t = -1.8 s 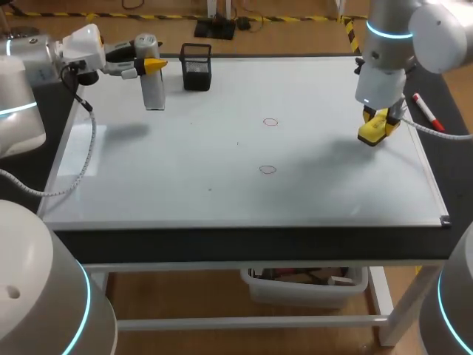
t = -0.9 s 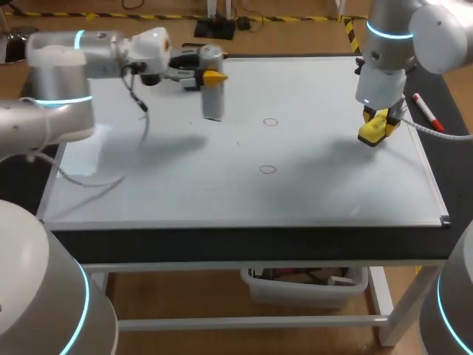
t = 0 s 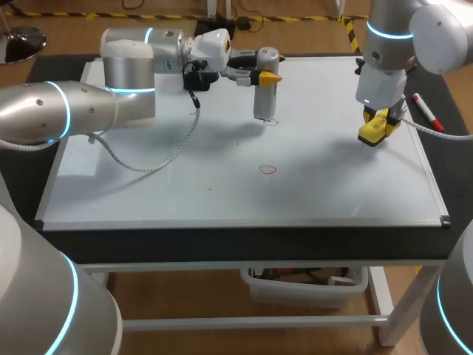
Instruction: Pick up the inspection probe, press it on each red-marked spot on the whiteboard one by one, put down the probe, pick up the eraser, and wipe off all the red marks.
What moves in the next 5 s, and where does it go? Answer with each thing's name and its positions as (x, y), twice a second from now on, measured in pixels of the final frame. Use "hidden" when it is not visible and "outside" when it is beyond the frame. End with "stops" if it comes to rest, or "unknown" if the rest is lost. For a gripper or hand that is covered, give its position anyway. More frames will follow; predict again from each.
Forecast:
grey inspection probe: (267, 84) (271, 87) (271, 88) (271, 89) (271, 89) (242, 85) (213, 80) (192, 81) (178, 85) (169, 89) (169, 89)
yellow whiteboard eraser: (378, 126) (378, 126) (378, 126) (378, 126) (378, 126) (378, 126) (378, 126) (372, 125) (363, 123) (335, 118) (290, 117)
robot's left gripper: (278, 66) (282, 69) (282, 71) (282, 72) (281, 72) (267, 61) (225, 59) (187, 65) (176, 68) stops
robot's right gripper: (380, 127) (380, 127) (380, 127) (380, 127) (380, 127) (380, 127) (380, 127) (380, 127) (379, 127) (336, 116) (282, 112)

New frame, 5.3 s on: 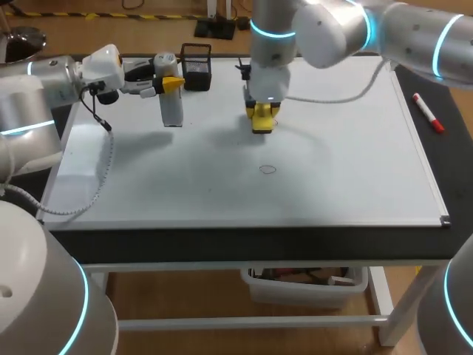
grey inspection probe: (169, 89) (169, 89) (169, 89) (169, 89) (169, 89) (169, 89) (169, 89) (169, 90) (170, 90) (176, 95) (211, 119)
yellow whiteboard eraser: (262, 116) (262, 117) (262, 117) (267, 118) (279, 117) (292, 114) (313, 108) (336, 107) (344, 110) (350, 112) (350, 112)
robot's left gripper: (176, 69) (176, 69) (176, 69) (176, 69) (176, 69) (176, 69) (176, 69) (176, 69) (176, 69) (184, 73) (221, 103)
robot's right gripper: (262, 114) (256, 113) (259, 116) (268, 117) (280, 117) (292, 112) (314, 104) (341, 107) (351, 110) stops

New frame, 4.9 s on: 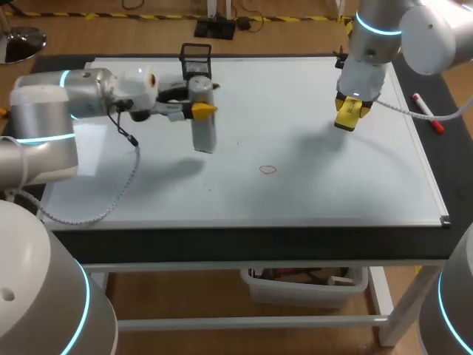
grey inspection probe: (202, 115) (243, 135) (264, 135) (271, 134) (272, 134) (274, 134) (275, 135) (254, 121) (215, 109) (186, 100) (168, 94)
robot's left gripper: (213, 96) (253, 117) (274, 117) (282, 116) (286, 117) (287, 118) (287, 117) (269, 99) (225, 91) (190, 77) (173, 73)

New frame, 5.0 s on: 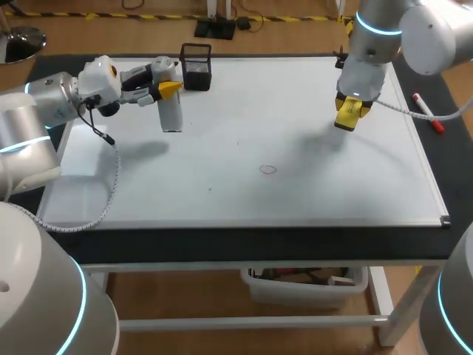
yellow whiteboard eraser: (350, 112) (322, 127) (293, 141) (265, 156) (255, 164) (257, 167) (268, 167) (281, 166) (281, 163) (258, 166) (265, 165)
robot's right gripper: (352, 110) (337, 122) (301, 138) (263, 156) (252, 166) (256, 167) (268, 167) (283, 166) (283, 160) (258, 166) (258, 164)

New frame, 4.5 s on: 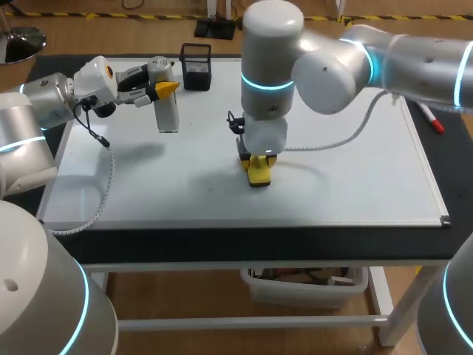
yellow whiteboard eraser: (258, 166) (265, 165) (271, 164) (285, 164) (290, 156) (290, 141) (291, 126) (285, 104) (275, 88) (261, 81) (254, 79)
robot's right gripper: (258, 166) (258, 164) (272, 164) (285, 164) (291, 156) (292, 153) (291, 124) (290, 99) (275, 86) (262, 79) (253, 78)

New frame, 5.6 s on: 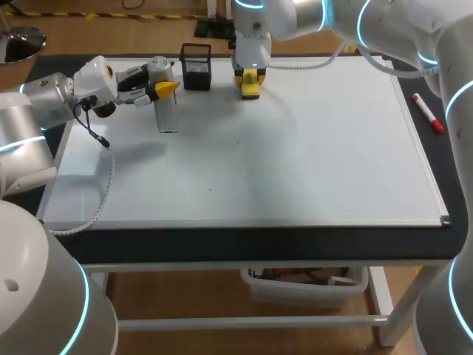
grey inspection probe: (164, 95) (164, 95) (164, 95) (164, 95) (164, 95) (164, 94) (166, 86) (173, 53) (183, 27) (194, 17) (196, 22)
robot's left gripper: (169, 73) (169, 73) (169, 73) (169, 73) (169, 73) (169, 73) (169, 67) (172, 26) outside outside outside
robot's right gripper: (251, 81) (252, 79) (262, 64) (285, 44) (304, 34) (316, 31) stops

